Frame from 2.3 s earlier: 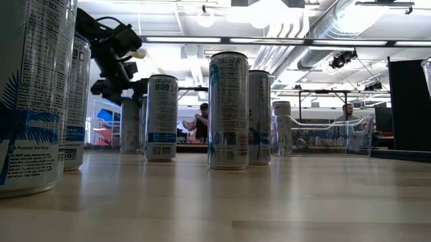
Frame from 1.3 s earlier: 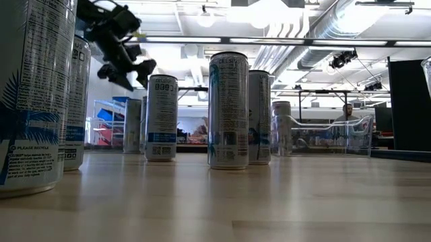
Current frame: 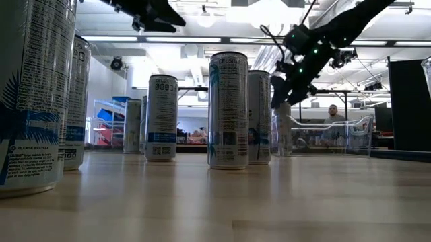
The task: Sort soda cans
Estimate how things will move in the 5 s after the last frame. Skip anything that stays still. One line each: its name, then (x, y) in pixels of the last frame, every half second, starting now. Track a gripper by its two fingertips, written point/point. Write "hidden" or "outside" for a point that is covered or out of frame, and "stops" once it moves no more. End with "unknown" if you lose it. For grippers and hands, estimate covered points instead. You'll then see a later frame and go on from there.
white can with yellow band: (281, 128) (281, 128) (271, 35) (278, 0) (277, 38) (254, 83) (251, 96) stops
robot's left gripper: (177, 22)/(185, 16) (180, 14)/(188, 6) (184, 4)/outside outside outside outside outside outside outside (270, 17)/outside (271, 18)/outside
robot's right gripper: (271, 107)/(284, 108) (273, 109)/(282, 109) (273, 11)/(279, 20) outside outside/(252, 2) (249, 19)/(235, 44) outside/(230, 21) outside outside outside outside

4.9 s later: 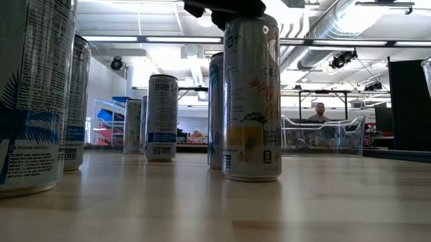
white can with yellow band: (252, 98) (249, 99) (249, 99) (239, 0) (156, 17) (125, 81) (129, 116) (131, 124) stops
robot's left gripper: (273, 15)/outside (259, 37)/(248, 20) (259, 43)/(249, 30) outside outside (125, 56)/(133, 58) (128, 90)/(137, 91) (130, 98)/(141, 99) (133, 78)/(144, 76) (136, 46)/(144, 38) (138, 30)/(143, 17)
robot's right gripper: outside outside outside outside outside outside outside outside outside (247, 11)/(257, 31) (221, 49)/(235, 60)

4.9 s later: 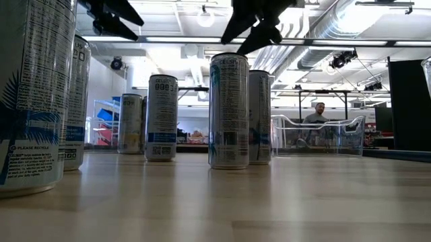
white can with red band: hidden hidden hidden hidden (262, 71) (331, 37) (370, 15) hidden hidden hidden hidden
robot's left gripper: (138, 30)/(143, 17) (136, 33)/(141, 21) (135, 34)/(140, 23) (135, 35)/(140, 24) stops
robot's right gripper: (222, 43)/(236, 56) (215, 71)/(230, 80) (225, 84)/(241, 89) (227, 95)/(239, 99) (254, 43)/(263, 46) outside/(350, 5) outside outside outside outside outside

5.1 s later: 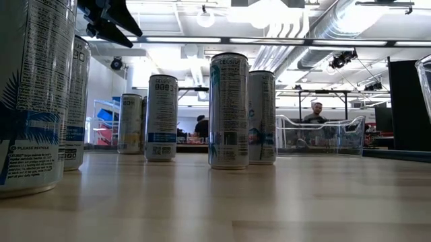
robot's left gripper: (133, 37)/(141, 27) (133, 37)/(141, 27) (133, 37)/(141, 27) (133, 37)/(141, 27) (133, 37)/(141, 27) (138, 48)/(147, 40) (140, 47)/(148, 41) stops
robot's right gripper: outside outside outside outside outside outside (224, 26)/(216, 45) (226, 52)/(220, 66) (230, 56)/(222, 70) (229, 53)/(221, 68) (228, 48)/(219, 65)

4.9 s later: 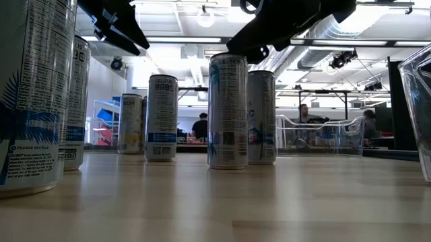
white can with teal palm print: (228, 111) (226, 110) (226, 110) (227, 109) (271, 0) hidden hidden hidden hidden hidden hidden
robot's left gripper: (140, 45)/(148, 38) (140, 45)/(148, 38) (140, 45)/(148, 38) (139, 45)/(147, 39) (138, 46)/(146, 41) (137, 47)/(145, 41) (137, 47)/(146, 40) (139, 46)/(149, 37) (139, 46)/(149, 37) (140, 45)/(151, 36) (148, 37)/(160, 24)
robot's right gripper: (228, 51)/(220, 66) (224, 35)/(214, 55) (217, 33)/(211, 52) (213, 66)/(209, 75) outside outside outside outside outside outside outside

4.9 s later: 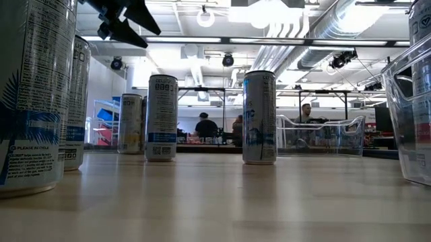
white can with blue band: (259, 118) (259, 118) (259, 118) (259, 118) (259, 118) (259, 118) (259, 118) (259, 118) (259, 118) (259, 115) (255, 103)
robot's left gripper: (148, 37)/(160, 24) (169, 35)/(176, 21) (177, 21)/(186, 18) (182, 26)/(185, 24) (181, 24)/(186, 21) (177, 41)/(181, 38) (178, 38)/(182, 34) stops
robot's right gripper: outside outside (238, 21)/(235, 32) (239, 34)/(236, 44) (253, 43)/(246, 57) (258, 45)/(255, 58) (261, 51)/(260, 63) (260, 55)/(259, 68) (254, 70)/(252, 83) (248, 96)/(247, 103) (236, 96)/(237, 102)

